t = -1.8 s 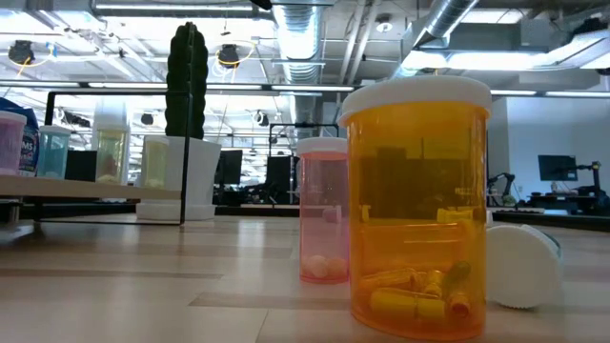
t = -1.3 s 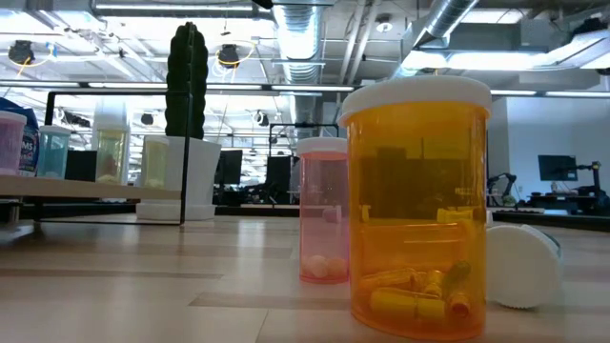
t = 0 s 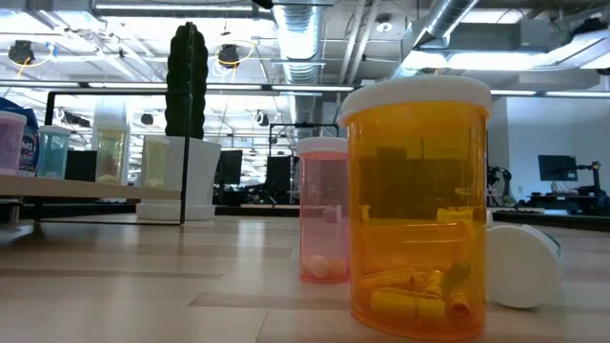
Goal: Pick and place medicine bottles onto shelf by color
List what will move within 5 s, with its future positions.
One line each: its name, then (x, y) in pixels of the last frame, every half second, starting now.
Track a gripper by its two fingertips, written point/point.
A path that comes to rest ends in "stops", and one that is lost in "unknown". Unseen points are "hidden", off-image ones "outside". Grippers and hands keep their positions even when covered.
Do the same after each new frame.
white melatonin bottle: hidden hidden hidden hidden (441, 15) hidden (400, 0) (381, 0) (387, 0) (394, 0) hidden
robot's left gripper: (270, 9)/outside (270, 9)/outside (279, 2)/outside outside outside outside outside (400, 11)/outside (401, 7)/outside outside outside
robot's right gripper: outside outside outside outside outside/(479, 14) outside outside outside outside outside outside

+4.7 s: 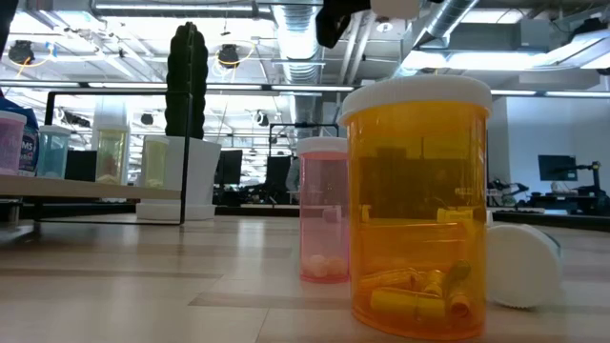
white melatonin bottle: (395, 0) hidden hidden hidden (97, 8) (21, 33) (5, 39) (0, 33) (0, 24) (0, 19) (20, 23)
robot's left gripper: outside outside outside outside outside (26, 37)/(6, 7) outside outside outside outside (13, 25)/outside
robot's right gripper: outside outside outside/(493, 4) (468, 15)/(464, 46) (450, 36)/(449, 61) (434, 48)/(433, 65) (447, 95)/(456, 98) (426, 111)/(447, 128) (414, 57)/(406, 95) (441, 68)/(420, 107) (467, 70)/(439, 104)

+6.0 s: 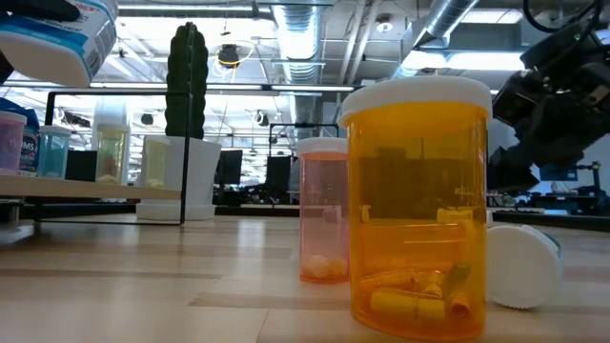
white melatonin bottle: (61, 30) hidden hidden hidden (1, 78) (3, 105) (0, 108) (0, 112) (0, 108) (3, 95) (14, 137)
robot's left gripper: (81, 48)/(75, 20) (72, 49)/(60, 23) outside outside (15, 97)/outside (7, 118)/outside (4, 123)/outside (6, 131)/outside outside outside outside

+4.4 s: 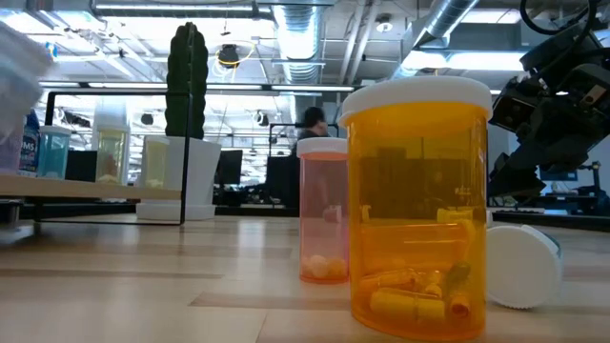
white melatonin bottle: (0, 84) (14, 137) (14, 137) (14, 137) (14, 137) (15, 138) (23, 137) (52, 114) (89, 92) (63, 79) (38, 92)
robot's left gripper: outside outside outside (40, 108)/outside (60, 113)/(9, 70) (47, 162)/outside (57, 161)/(17, 148) (106, 124)/(78, 115) (147, 89)/(136, 80) (123, 73)/(114, 56) (81, 87)/(65, 69)

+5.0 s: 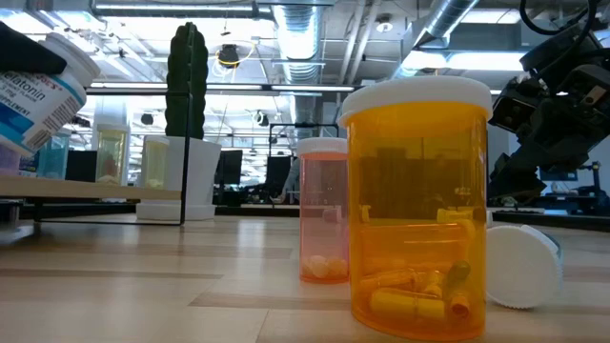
white melatonin bottle: (36, 93) (32, 98) (37, 102) (44, 107) (51, 111) (52, 112) (54, 116) (56, 119) (58, 123) (59, 126) (71, 127)
purple pill bottle: (4, 143) (11, 145) (16, 146) (21, 146) (27, 147) (27, 147) hidden hidden hidden hidden (242, 205)
yellow pill bottle: (111, 154) (111, 154) (111, 154) (111, 154) (111, 154) (111, 154) (111, 154) (111, 154) (111, 154) (112, 154) (131, 153)
robot's left gripper: (80, 89)/(64, 71) (80, 99)/(63, 84) (79, 109)/(61, 96) (90, 117)/(74, 107) (98, 120)/(84, 113) (97, 121)/(83, 114) (95, 123)/(80, 116) (96, 125)/(76, 117) (95, 126)/(76, 119) (92, 123)/(68, 111) (75, 137)/(50, 124)

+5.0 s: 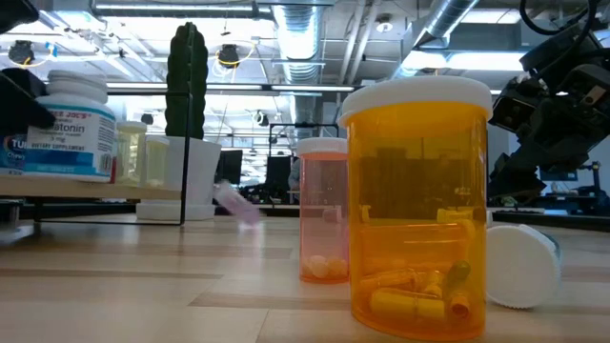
white melatonin bottle: (71, 127) (71, 127) (71, 127) (60, 125) (45, 123) (32, 124) (21, 128) stops
purple pill bottle: (237, 204) (292, 219) stops
robot's left gripper: (74, 139)/(49, 127) (83, 89)/(62, 69) (119, 36)/(98, 7) (151, 66)/(130, 29) (131, 125)/(103, 112) (73, 125)/(34, 117) (62, 118)/(28, 118) (90, 89)/(65, 86) (171, 36)/(163, 13) outside outside
robot's right gripper: (504, 165)/(484, 193) (504, 166)/(484, 194) (506, 168)/(486, 196) (506, 169)/(486, 197) (507, 170)/(487, 197) (508, 171)/(488, 198) (508, 171)/(487, 198) (508, 171)/(488, 198) (508, 171)/(488, 199) (508, 171)/(488, 199) (484, 175)/(473, 199)

